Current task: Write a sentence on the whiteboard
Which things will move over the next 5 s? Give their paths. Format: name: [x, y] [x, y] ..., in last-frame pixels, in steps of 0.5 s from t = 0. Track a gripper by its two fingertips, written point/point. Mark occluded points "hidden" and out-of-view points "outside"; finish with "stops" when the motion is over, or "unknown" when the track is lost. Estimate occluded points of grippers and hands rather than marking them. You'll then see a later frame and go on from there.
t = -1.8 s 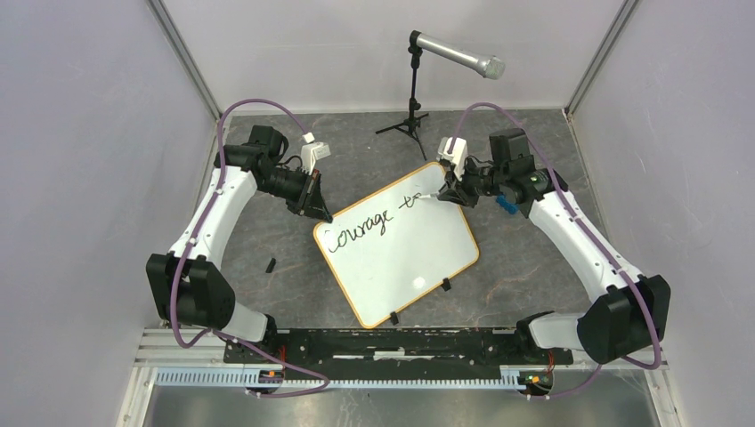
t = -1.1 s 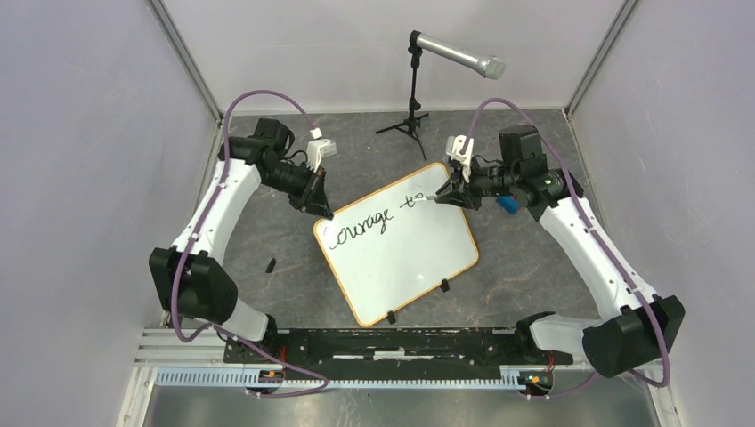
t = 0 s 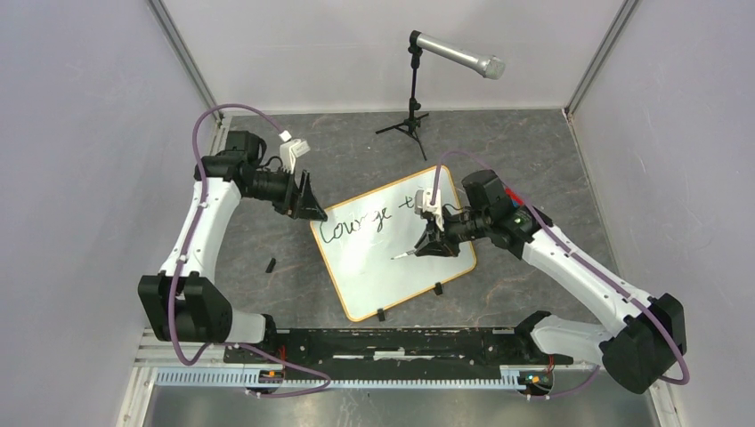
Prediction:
white marker pen: [414, 252] [391, 257] [377, 264] [375, 265] [377, 262] [374, 259] [371, 256] [369, 256] [373, 267] [377, 275] [371, 269]
robot's left gripper: [315, 211]/[327, 217] [321, 218]/[329, 221] [328, 222]/[334, 225] [337, 225]/[337, 225] stops
robot's right gripper: [415, 251]/[415, 248] [392, 257]/[392, 254] [378, 263]/[378, 260] [378, 264]/[378, 262] [380, 261]/[380, 258] [379, 259]/[379, 257] [372, 255]/[373, 253] [368, 254]/[369, 251] [375, 264]/[375, 261] [378, 275]/[378, 273] [371, 269]/[371, 266]

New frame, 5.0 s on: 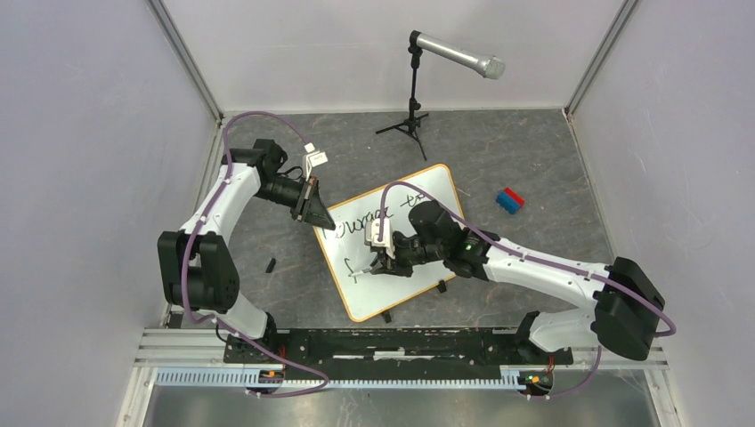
robot's right gripper: [371, 269]/[371, 266] [371, 268]/[371, 266] [376, 260]/[376, 257] [377, 258]/[377, 256] [377, 258]/[377, 256] [379, 261]/[379, 259] [385, 263]/[385, 261] [382, 255]/[383, 253] stops

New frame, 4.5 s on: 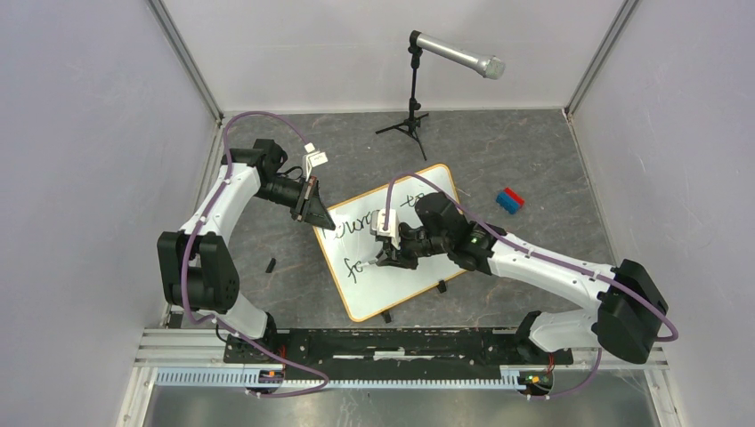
white marker pen: [377, 261] [380, 259] [383, 258] [385, 258] [386, 259] [388, 261] [388, 260] [388, 255] stops
robot's right gripper: [377, 260]/[377, 258] [383, 258]/[383, 255] [385, 258]/[385, 256] [385, 255]/[385, 252] [385, 254]/[385, 251] [389, 261]/[389, 259] [387, 260]/[388, 258] [388, 252]/[389, 250] stops

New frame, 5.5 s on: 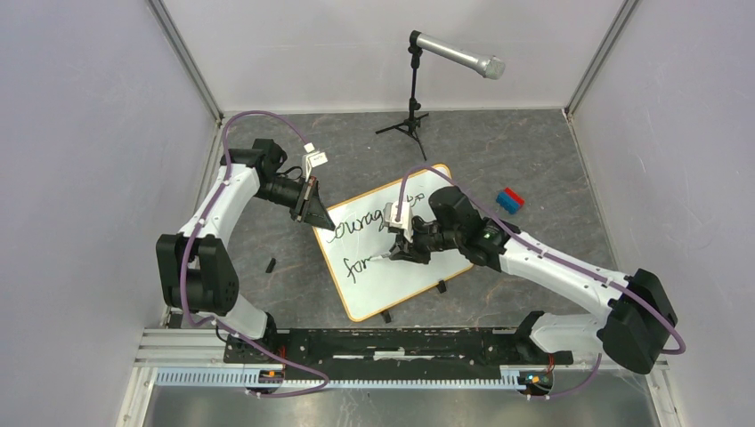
robot's right gripper: [391, 253]/[391, 251] [392, 257]/[393, 255] [394, 251]/[394, 248] [394, 252]/[394, 249] [396, 267]/[396, 265] [396, 256]/[396, 254] [397, 252]/[397, 250] [400, 249]/[400, 247] [401, 258]/[401, 255] [402, 251]/[402, 249] [398, 247]/[398, 245]

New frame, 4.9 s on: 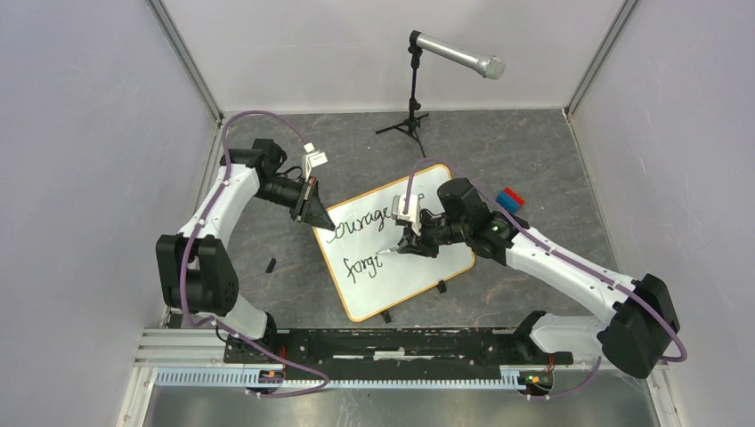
white marker pen: [399, 248] [398, 248] [406, 249] [404, 250] [402, 252] [404, 254] [408, 260] [407, 249] stops
robot's right gripper: [398, 247]/[398, 245] [397, 247]/[397, 245] [406, 248]/[407, 246] [406, 249]/[407, 246] [401, 252]/[401, 249] [405, 251]/[405, 249] [408, 260]/[408, 257] [407, 247]/[407, 244] [411, 250]/[411, 248] [412, 250]/[412, 247] [414, 244]/[415, 242]

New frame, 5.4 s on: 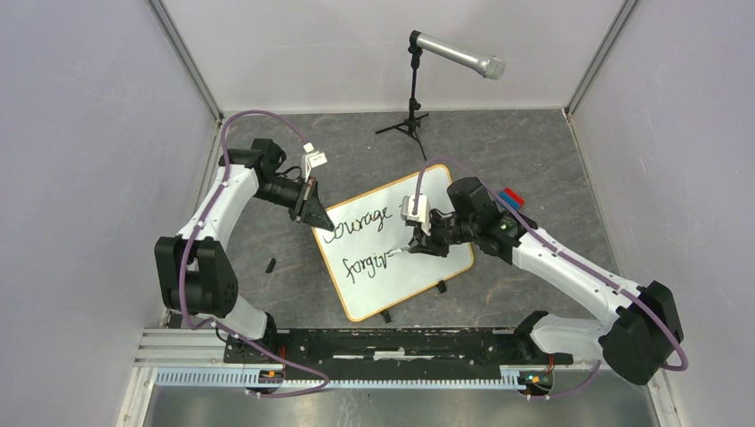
white marker pen: [409, 249] [412, 254] [417, 256] [421, 255] [424, 254] [425, 250] [426, 242] [429, 248] stops
robot's right gripper: [409, 247]/[409, 245] [411, 255]/[412, 252] [418, 253]/[419, 251] [425, 242]/[425, 240] [425, 244]/[426, 241] [426, 250]/[426, 248] [427, 239]/[427, 236] [430, 248]/[430, 246] [431, 240]/[431, 238] [431, 239]/[432, 237] [431, 246]/[431, 244]

